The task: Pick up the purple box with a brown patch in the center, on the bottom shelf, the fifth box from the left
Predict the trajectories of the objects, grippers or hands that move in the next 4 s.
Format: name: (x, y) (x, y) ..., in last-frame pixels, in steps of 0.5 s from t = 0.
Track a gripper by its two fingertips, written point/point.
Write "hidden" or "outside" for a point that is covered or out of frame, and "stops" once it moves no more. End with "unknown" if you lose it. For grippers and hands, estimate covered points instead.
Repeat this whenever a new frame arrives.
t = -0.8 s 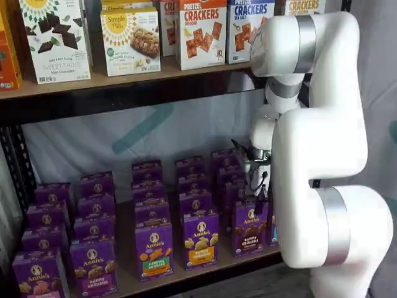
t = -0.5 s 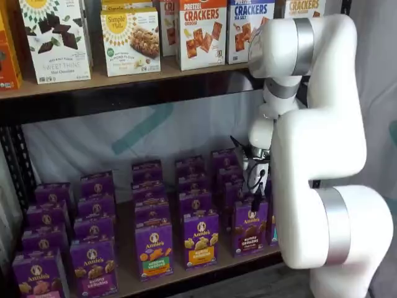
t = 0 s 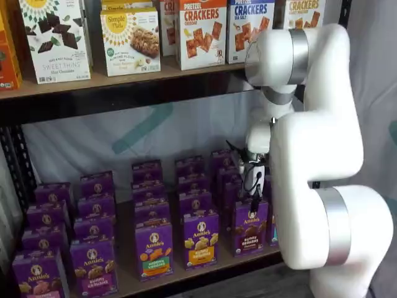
robot gripper: (254, 212)/(248, 201) (253, 216)/(247, 205) (252, 219)/(247, 208) (252, 222)/(246, 211) (251, 222)/(247, 213) (250, 221)/(247, 215) stops

